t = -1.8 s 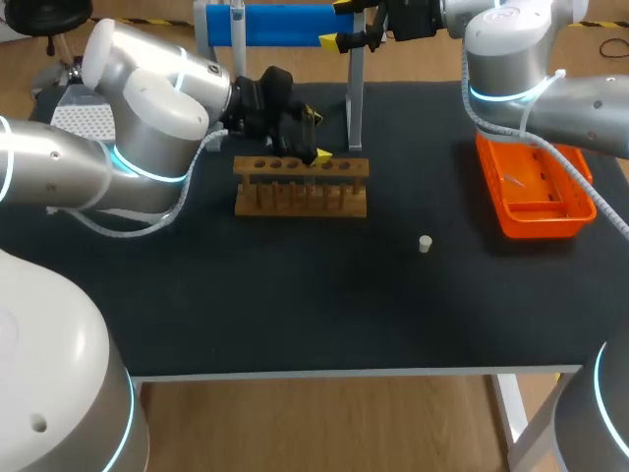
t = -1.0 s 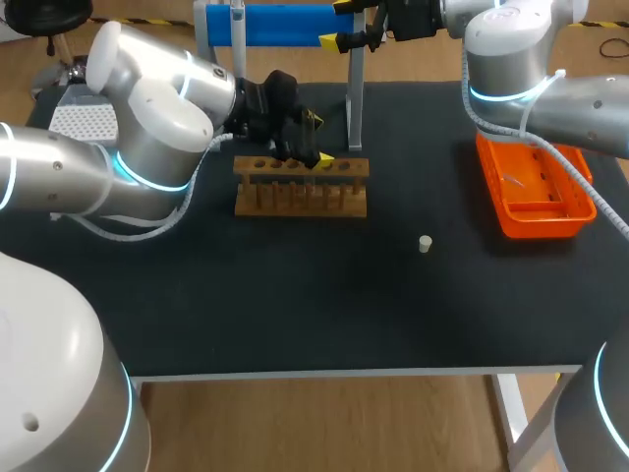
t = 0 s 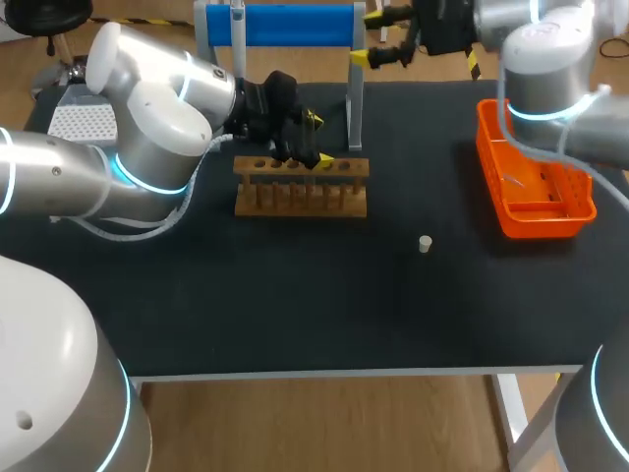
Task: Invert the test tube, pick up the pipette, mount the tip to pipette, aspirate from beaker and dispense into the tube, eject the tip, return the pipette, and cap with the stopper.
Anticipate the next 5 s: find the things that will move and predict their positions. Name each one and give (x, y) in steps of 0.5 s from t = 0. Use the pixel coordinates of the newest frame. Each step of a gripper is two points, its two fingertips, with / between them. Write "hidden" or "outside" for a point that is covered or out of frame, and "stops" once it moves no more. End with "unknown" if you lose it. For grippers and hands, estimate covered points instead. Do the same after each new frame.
robot's right gripper: (351, 58)/(362, 27) (424, 128)/(435, 94) (456, 207)/(465, 171) (445, 253)/(457, 217) (433, 262)/(447, 227) (425, 263)/(441, 230) (419, 258)/(434, 230) (416, 255)/(429, 234) (416, 252)/(426, 237) stops

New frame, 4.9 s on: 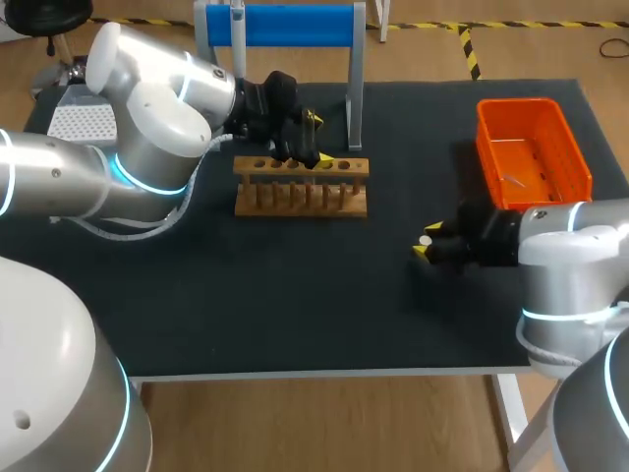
small white stopper: (425, 244) (425, 244) (425, 244) (425, 244) (419, 235) (408, 201) (402, 178) (399, 167) (396, 158) stops
robot's right gripper: (413, 250)/(422, 235) (412, 248)/(420, 236) (414, 247)/(421, 236) (415, 245)/(420, 239) (411, 238)/(414, 232) (400, 208)/(402, 201) (385, 162)/(387, 154) stops

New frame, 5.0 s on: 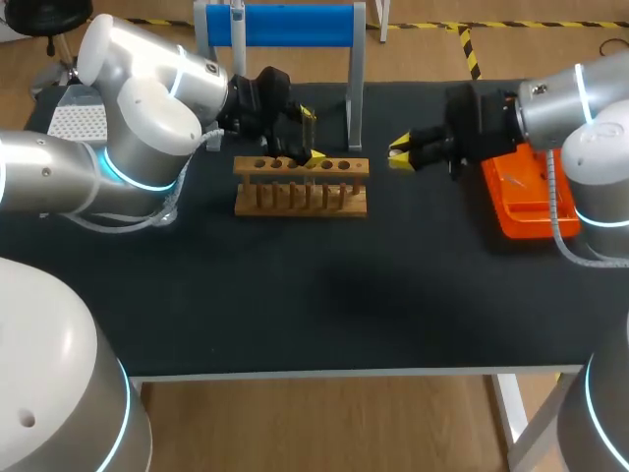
small white stopper: (396, 158) (381, 142) (353, 119) (330, 101) (317, 101) (310, 102) (309, 106) stops
robot's right gripper: (387, 161)/(388, 153) (373, 145)/(374, 137) (342, 119)/(342, 112) (322, 103)/(323, 97) (309, 101)/(309, 95) (303, 104)/(303, 97) (301, 107)/(301, 100) (301, 111)/(300, 105) (300, 115)/(300, 109) (302, 118)/(301, 98) (313, 117)/(311, 87)

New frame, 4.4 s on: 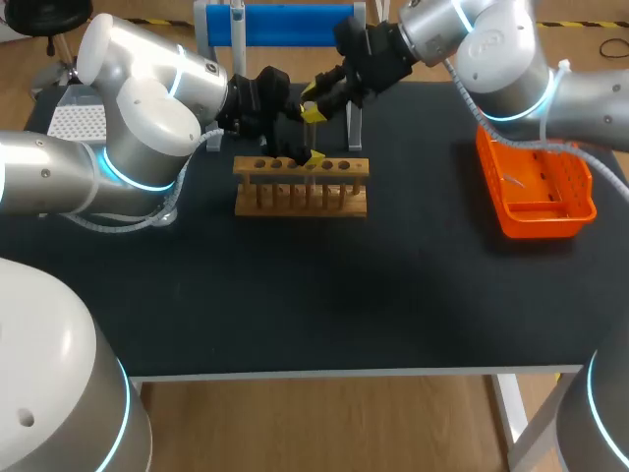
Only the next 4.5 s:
robot's right gripper: (301, 118)/(300, 103) (312, 120)/(309, 86) (314, 105)/(312, 96) (304, 98)/(304, 98) (297, 100)/(297, 100) (295, 104)/(295, 104) (296, 102)/(296, 102) (307, 98)/(305, 86) (357, 132)/(353, 102) (380, 150)/(378, 120)

